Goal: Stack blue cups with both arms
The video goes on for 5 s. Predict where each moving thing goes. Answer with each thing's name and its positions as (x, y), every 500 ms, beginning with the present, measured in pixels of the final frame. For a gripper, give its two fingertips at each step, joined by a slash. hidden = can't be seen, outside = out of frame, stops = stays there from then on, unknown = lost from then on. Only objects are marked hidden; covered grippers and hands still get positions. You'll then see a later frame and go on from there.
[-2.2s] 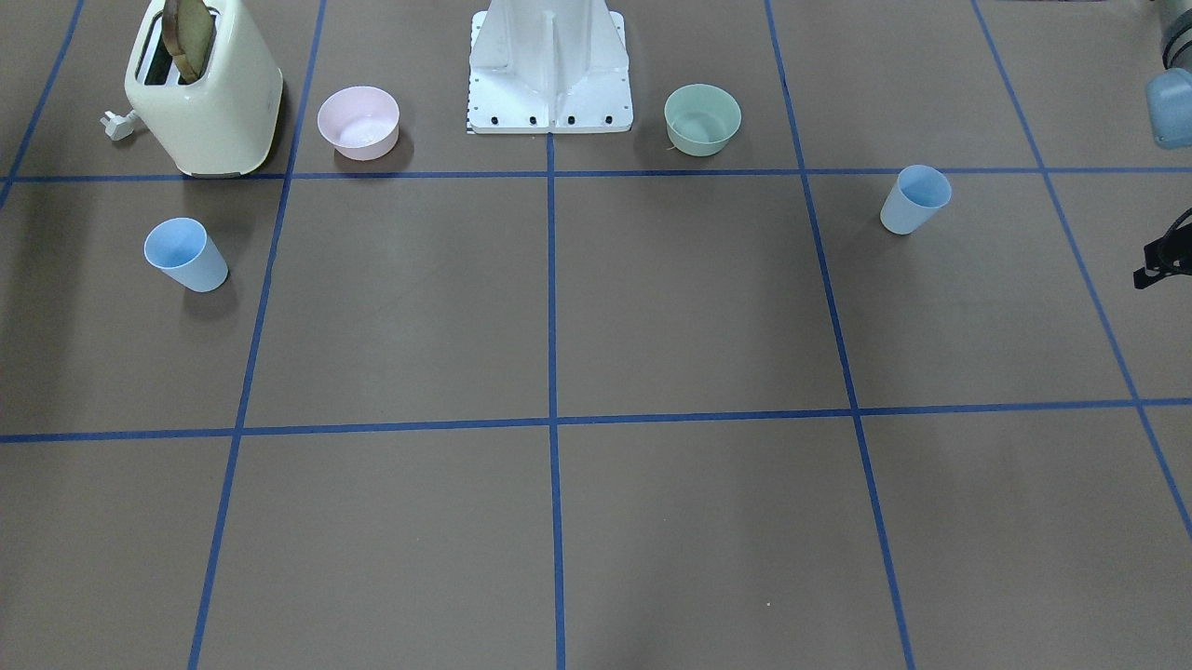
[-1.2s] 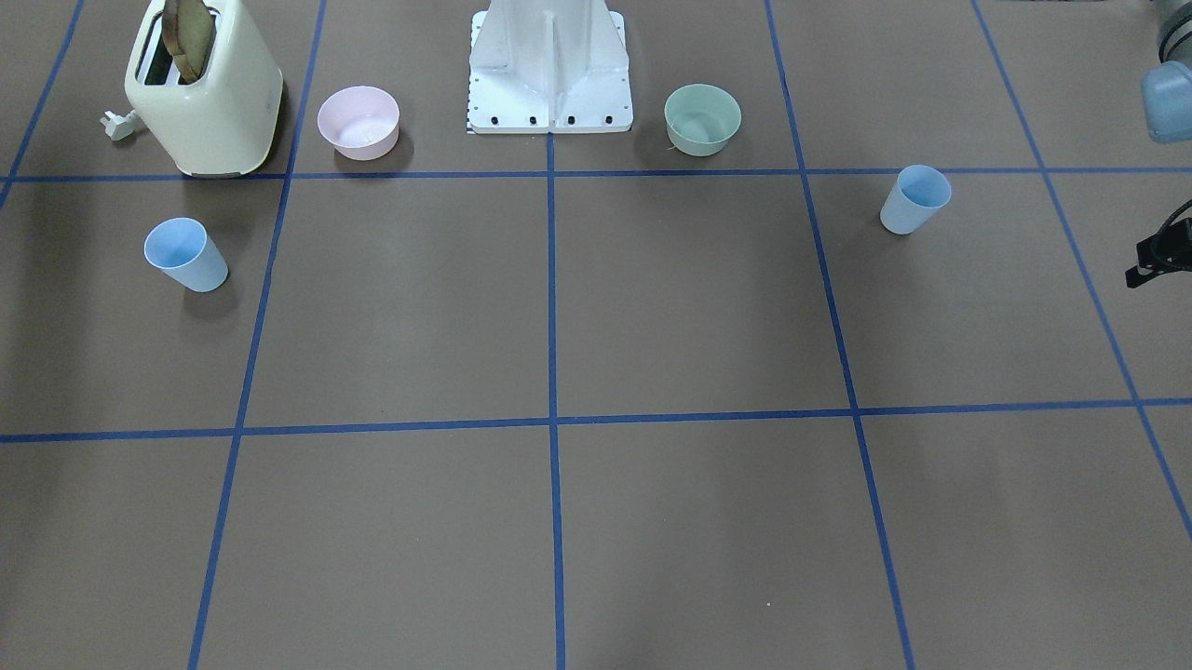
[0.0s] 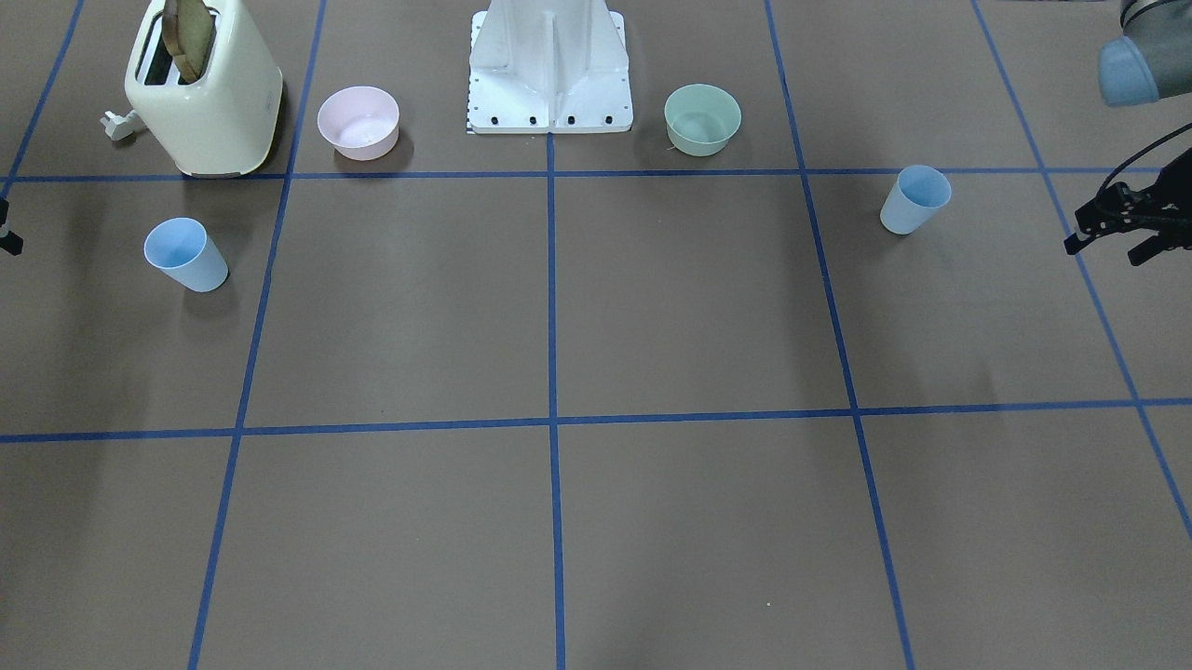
light blue cup: (915, 199) (915, 199) (915, 199) (915, 199) (915, 199) (915, 199) (915, 199) (914, 196) (912, 194) (902, 194) (858, 214)
robot's left gripper: (1129, 263)/(1069, 251) (1093, 246)/(1036, 235) (1082, 239)/(1026, 228) (1054, 220)/(1000, 209) (1033, 209)/(981, 197) (1013, 207)/(961, 194) (988, 203)/(939, 187) (963, 202)/(931, 191) (945, 200)/(937, 197) (934, 198)/(932, 197) (903, 202)/(902, 202)
robot's right gripper: (19, 250)/outside (66, 233)/outside (124, 238)/(58, 254) (147, 238)/(82, 254) (167, 242)/(102, 257) stops

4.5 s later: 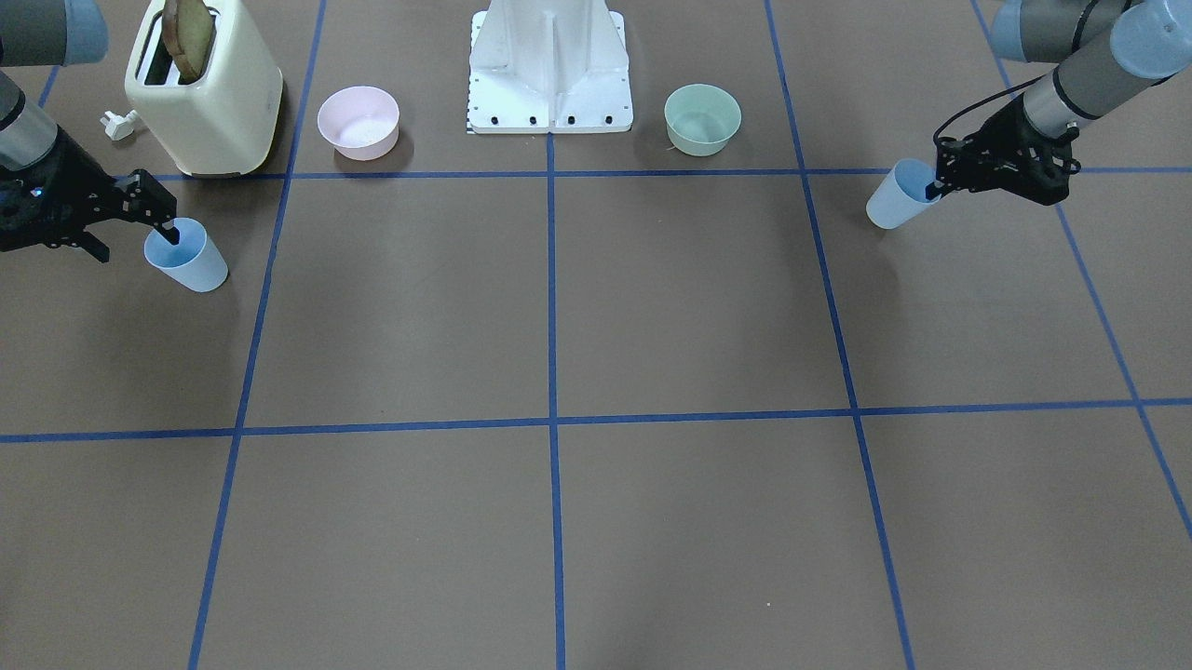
light blue cup: (901, 194) (855, 215) (808, 237) (752, 257) (687, 275) (631, 292) (593, 309) (560, 324) (556, 325) stops
light blue cup: (186, 255) (186, 255) (186, 255) (186, 255) (186, 255) (186, 255) (186, 255) (187, 255) (194, 255) (206, 259) (219, 264)
robot's left gripper: (932, 198)/(931, 197) (900, 205)/(899, 205) (846, 242)/(845, 241) (794, 262)/(792, 262) (723, 283)/(721, 282) (655, 281)/(653, 281) (605, 302)/(603, 302) (590, 318)/(588, 318) (588, 318)/(586, 318) (582, 318)/(580, 318) (585, 319)/(564, 317)
robot's right gripper: (176, 242)/(111, 258) (176, 242)/(111, 258) (176, 242)/(111, 258) (175, 243)/(110, 259) (175, 244)/(110, 259) (177, 247)/(115, 261) (187, 249)/(130, 262) (181, 254)/(151, 261) (172, 259)/(170, 260) (177, 266)/(174, 267) (187, 274)/(185, 275)

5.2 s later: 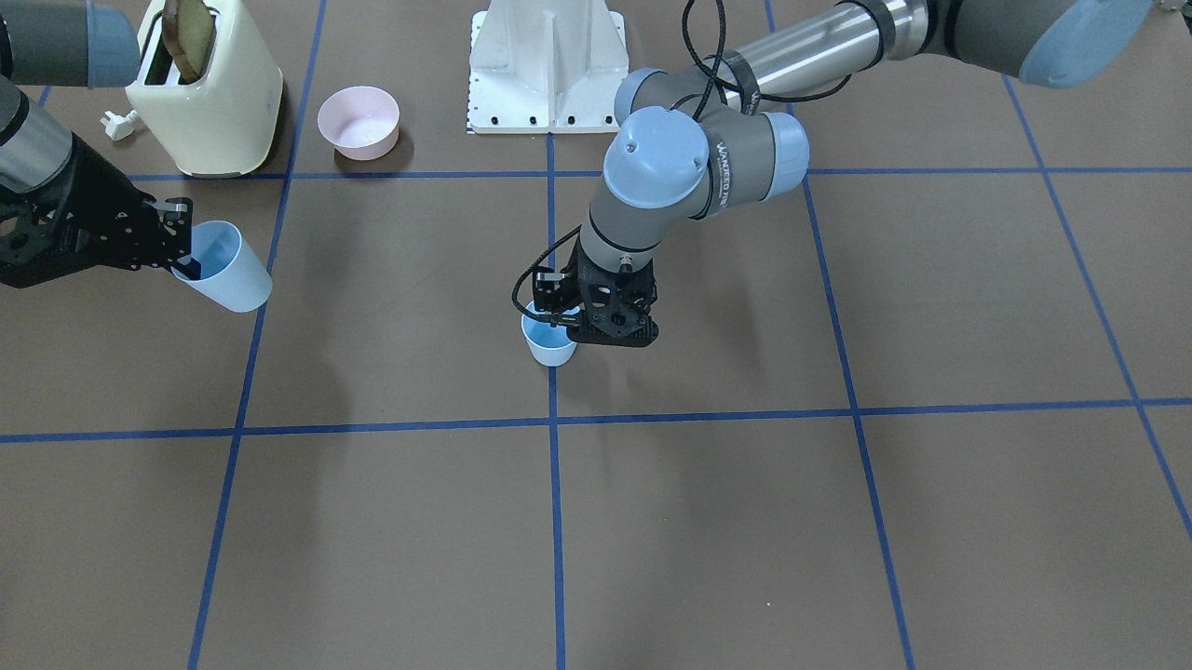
light blue cup: (225, 266) (289, 263) (356, 263) (455, 288) (520, 300) (539, 294) (546, 294) (549, 296) (549, 296) (549, 315) (549, 324)
robot's left gripper: (594, 321)/(557, 317) (648, 326)/(598, 319) (763, 326)/(703, 314) (852, 342)/(780, 324) (886, 346)/(811, 328) (889, 347)/(815, 329) (889, 347)/(815, 329) (889, 347)/(815, 329) (889, 347)/(815, 330) (890, 348)/(816, 330) (912, 354)/(837, 336)
robot's right gripper: (196, 276)/(193, 276) (243, 274)/(240, 274) (347, 275)/(344, 276) (444, 301)/(441, 301) (492, 310)/(489, 310) (511, 299)/(509, 300) (516, 299)/(513, 299) (522, 302)/(519, 302) (521, 303)/(519, 303) (533, 302)/(504, 306) (540, 304)/(467, 314)

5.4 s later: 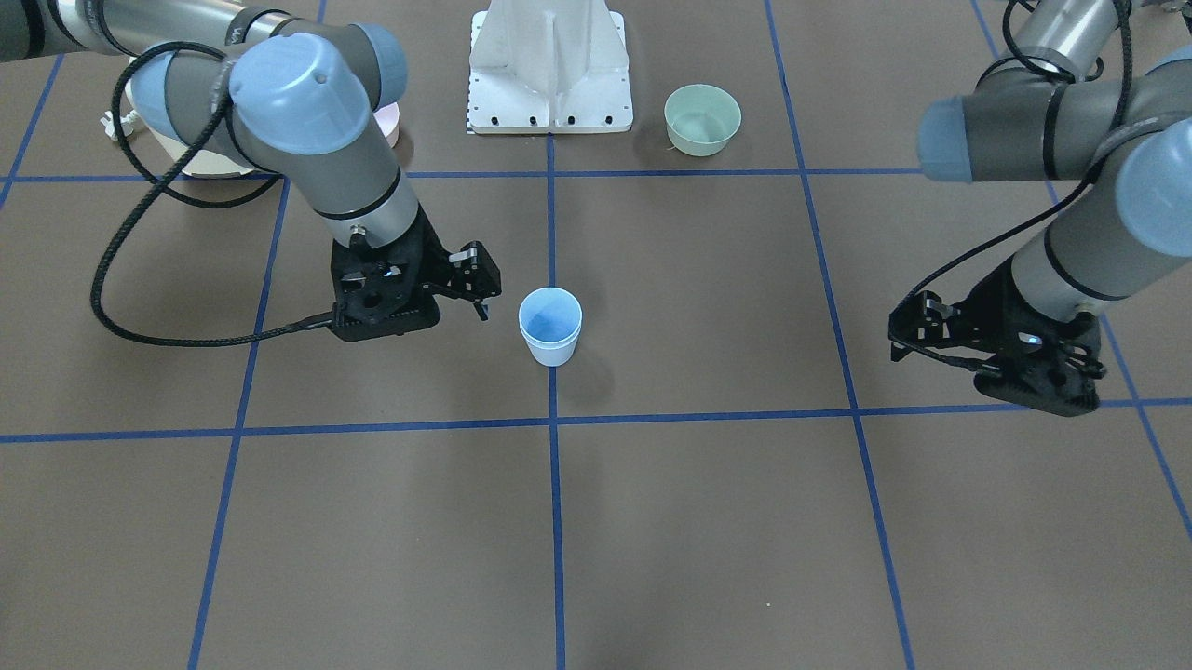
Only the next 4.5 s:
robot's left gripper: (973, 375)/(894, 353) (1124, 394)/(1036, 368) outside/(1147, 362) outside outside outside outside outside/(1181, 213) stops
robot's right gripper: (483, 317)/(407, 331) (376, 346)/(294, 357) (194, 392)/(109, 385) outside outside outside outside outside stops

